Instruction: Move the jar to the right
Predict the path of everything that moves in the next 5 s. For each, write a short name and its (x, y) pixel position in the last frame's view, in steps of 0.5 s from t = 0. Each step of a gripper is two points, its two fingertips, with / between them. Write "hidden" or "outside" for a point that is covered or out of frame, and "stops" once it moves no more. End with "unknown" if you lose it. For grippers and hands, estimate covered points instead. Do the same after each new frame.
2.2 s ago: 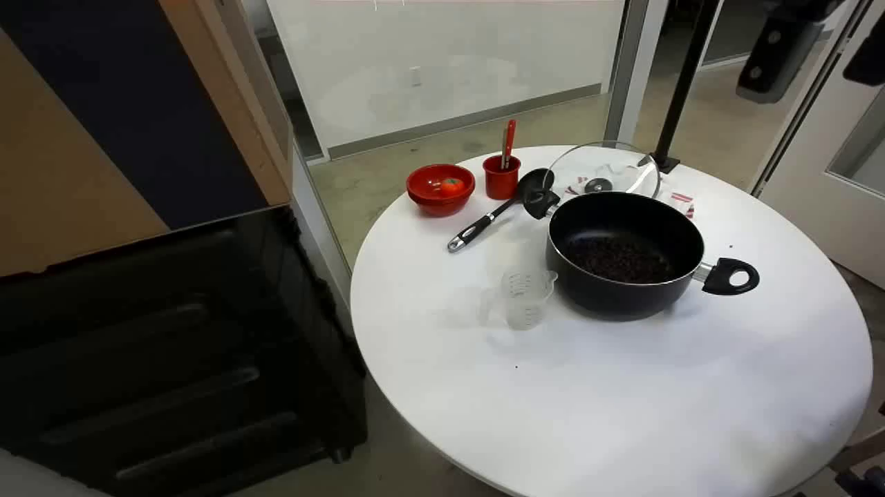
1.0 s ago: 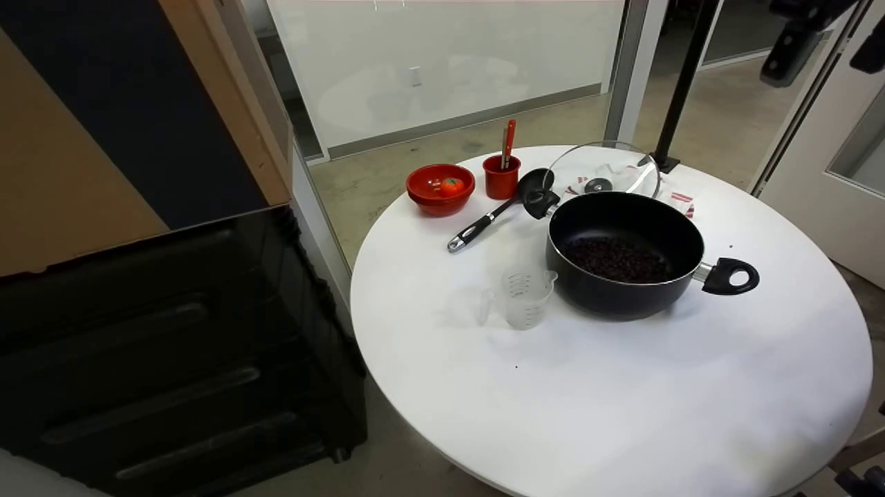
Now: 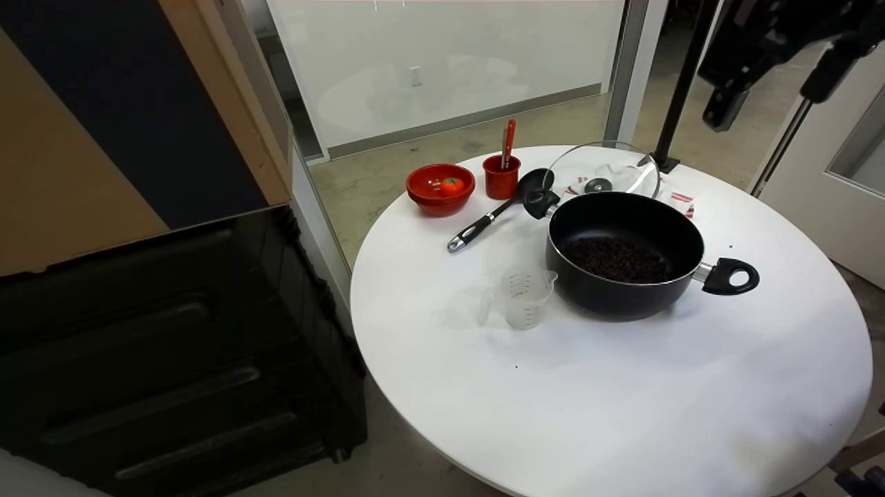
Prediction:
gripper: (803, 96)/(714, 125) (709, 151)/(624, 183) (694, 157)/(610, 189) (694, 157)/(610, 189) (694, 157)/(611, 189) (661, 203)/(597, 242) (669, 214)/(615, 260) (683, 214)/(634, 263) (712, 231)/(707, 304) (677, 186)/(686, 259) (661, 216)/(718, 272)

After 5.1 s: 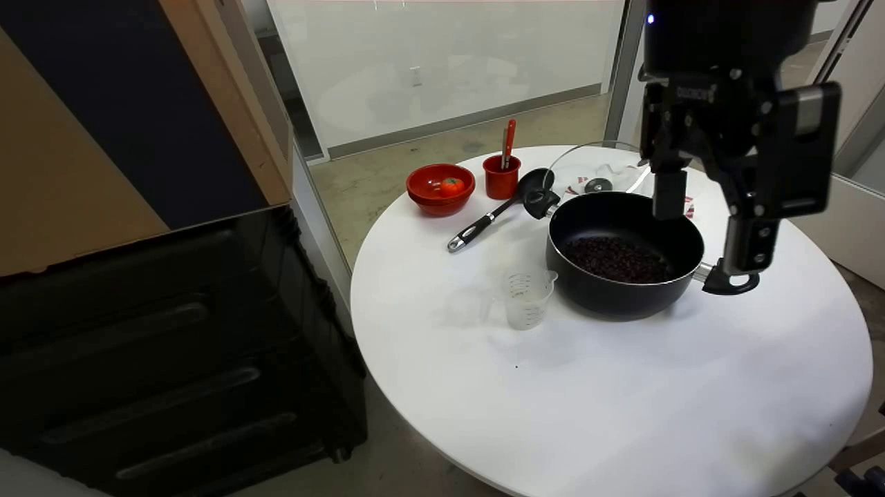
gripper: (669, 216)/(737, 269) (744, 202)/(879, 229) (745, 211)/(882, 240) (686, 184)/(796, 210) (588, 164)/(658, 188) (569, 168)/(632, 193) (526, 139)/(584, 170) (537, 165)/(580, 203) (500, 220)/(532, 259) (480, 252)/(512, 290) (481, 269)/(514, 304)

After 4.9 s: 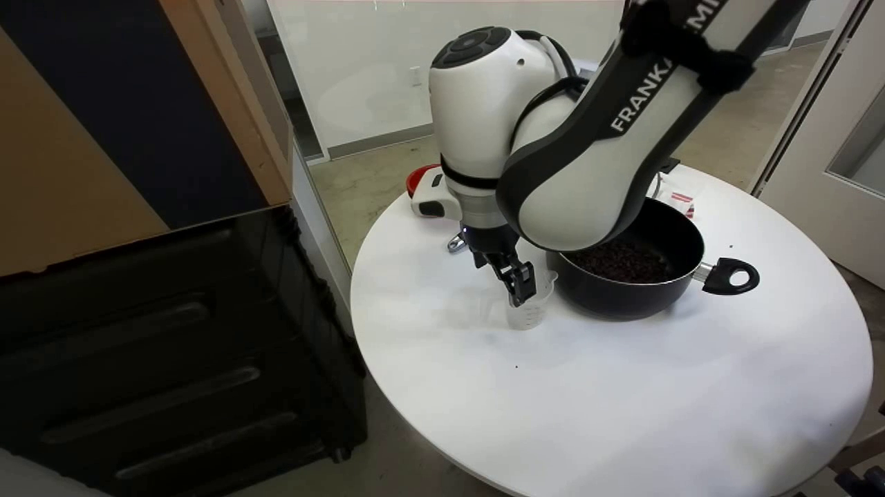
clear plastic measuring cup: (521, 298) (522, 298) (523, 298) (501, 234) (502, 135) (582, 89) (647, 102) (710, 121) (762, 135) (783, 138) (803, 141)
gripper: (481, 266)/(514, 302) (480, 281)/(513, 314) (486, 292)/(500, 306) (464, 236)/(472, 245) (465, 132)/(473, 141) (546, 81)/(552, 91) (632, 59)/(636, 69) (658, 93)/(662, 103) (728, 116)/(729, 126) (735, 111)/(735, 122) (744, 109)/(735, 121)

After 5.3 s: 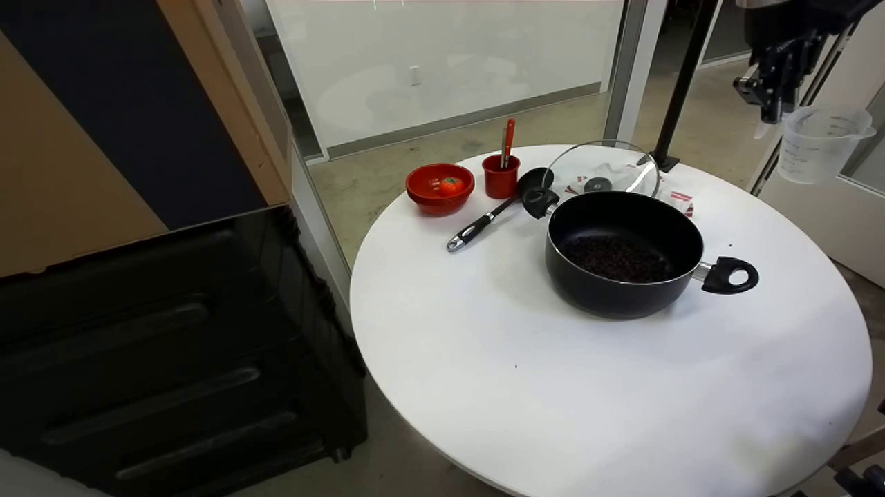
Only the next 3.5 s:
clear plastic measuring cup: (817, 144) (775, 160) (761, 182) (761, 207) (759, 229) (752, 243) (749, 250) (748, 250)
gripper: (786, 108)/(772, 119) (767, 116)/(753, 124) (720, 157)/(707, 162) (735, 178)/(721, 183) (748, 198)/(735, 202) (738, 221)/(726, 227) (735, 205)/(709, 219) (727, 169)/(686, 190)

